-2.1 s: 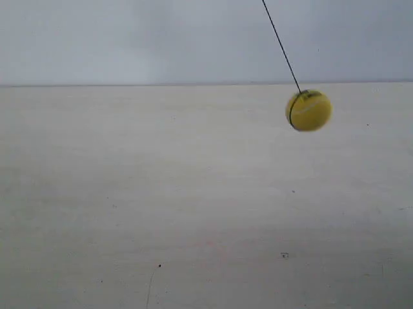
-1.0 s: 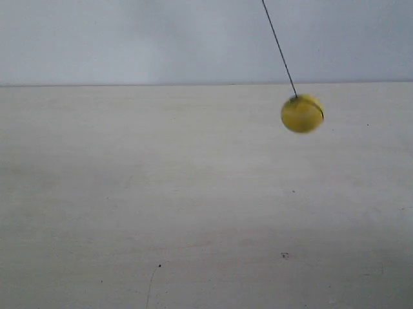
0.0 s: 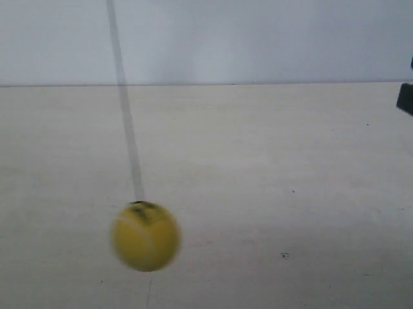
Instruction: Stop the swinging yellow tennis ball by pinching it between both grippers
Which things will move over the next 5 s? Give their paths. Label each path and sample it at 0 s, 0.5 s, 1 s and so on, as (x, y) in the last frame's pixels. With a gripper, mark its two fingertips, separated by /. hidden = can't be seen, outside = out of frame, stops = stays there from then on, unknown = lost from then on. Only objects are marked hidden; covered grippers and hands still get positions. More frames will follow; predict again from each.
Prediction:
yellow tennis ball: (146, 236) (221, 78) (64, 148) (233, 71) (176, 99) (118, 127) (172, 146) (278, 130) (235, 130) (185, 156) (142, 169)
robot's left gripper: outside (23, 91)/(26, 92) (50, 114)/(53, 116) (68, 126)/(70, 128) (109, 178)/(110, 180) (116, 178)/(117, 181) (117, 178)/(117, 181) (115, 159)/(116, 162) (114, 155)/(115, 158) (114, 145)/(115, 148) (114, 144)/(115, 147)
robot's right gripper: outside (347, 106)/(347, 106) (319, 126)/(319, 126) (312, 138)/(312, 138) (282, 168)/(282, 168) (277, 171)/(277, 171) (272, 174)/(272, 174) (272, 171)/(272, 171) (271, 158)/(271, 158) (276, 145)/(276, 145) (260, 140)/(260, 140)

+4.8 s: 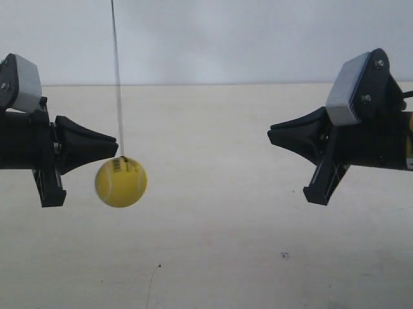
yellow tennis ball: (121, 182) (175, 149) (169, 157) (197, 147) (148, 139) (137, 141) (182, 160) (174, 149) (169, 149) (167, 157) (166, 158)
robot's left gripper: (114, 145)/(115, 148) (117, 144)/(117, 146) (127, 155)/(127, 158) (129, 156)/(129, 159) (133, 154)/(133, 157) (133, 154)/(133, 157) (140, 157)/(140, 160) (143, 155)/(143, 157) stops
robot's right gripper: (271, 134)/(271, 134) (255, 142)/(255, 142) (251, 136)/(251, 136) (243, 150)/(243, 150) (240, 149)/(240, 149) (239, 148)/(239, 148) (233, 150)/(233, 150) (212, 154)/(212, 154) (213, 149)/(213, 149) (208, 144)/(208, 144) (198, 152)/(198, 152)

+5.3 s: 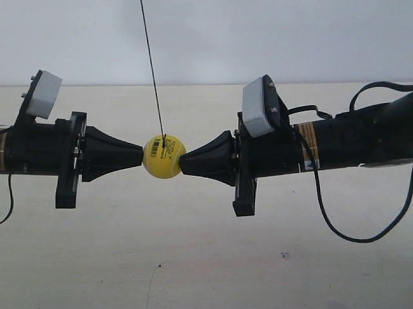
yellow tennis ball: (165, 156) (164, 153) (164, 150) (163, 153) (162, 157) (161, 161) (159, 174) (158, 175) (160, 164) (161, 176) (162, 180)
robot's left gripper: (143, 155)/(143, 157) (143, 155)/(143, 157) (143, 155)/(143, 157) (143, 155)/(143, 157) (143, 155)/(143, 157) (142, 155)/(142, 157) (118, 149)/(118, 151) (118, 151)/(118, 153) (138, 161)/(138, 163) stops
robot's right gripper: (182, 163)/(182, 163) (184, 166)/(184, 166) (184, 158)/(184, 158) (187, 153)/(187, 153) (187, 152)/(187, 152) (188, 153)/(188, 153) (192, 153)/(192, 153) (190, 155)/(190, 155) (187, 156)/(187, 156) stops

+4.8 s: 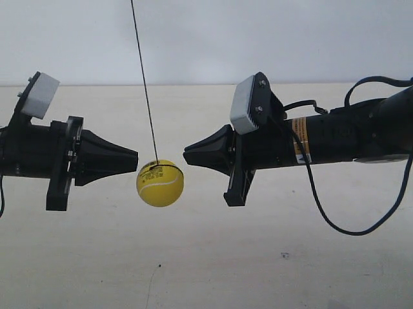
yellow tennis ball: (160, 183) (165, 174) (162, 177) (160, 178) (161, 177) (160, 178) (160, 179) (158, 182) (160, 178) (160, 182) (160, 183)
robot's left gripper: (138, 161)/(138, 163) (137, 167)/(137, 169) (137, 167)/(137, 169) (137, 167)/(137, 169) (137, 164)/(137, 166) (133, 170)/(133, 172) (130, 168)/(130, 170) (124, 127)/(124, 130) outside outside outside
robot's right gripper: (187, 156)/(187, 156) (187, 163)/(187, 163) (187, 163)/(187, 163) (186, 163)/(186, 163) (187, 165)/(187, 165) (189, 169)/(189, 169) (187, 171)/(187, 171) (192, 134)/(192, 134) outside outside outside

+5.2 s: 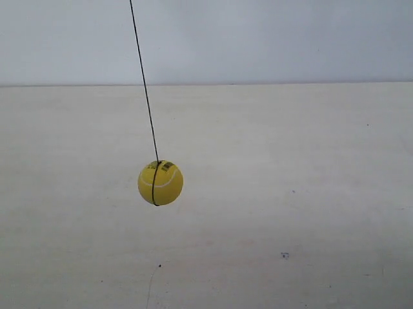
yellow tennis ball: (160, 183) (160, 184) (161, 184) (162, 184) (161, 193) (166, 189) (170, 190) (167, 201) (168, 205) (168, 206) (164, 213)

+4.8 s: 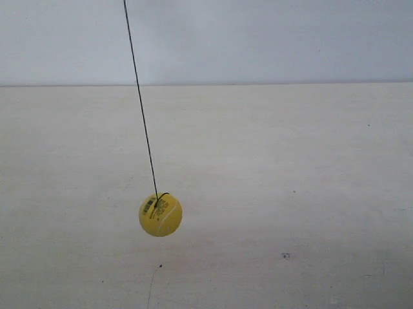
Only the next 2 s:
yellow tennis ball: (161, 214) (169, 210) (175, 209) (169, 218) (159, 221)

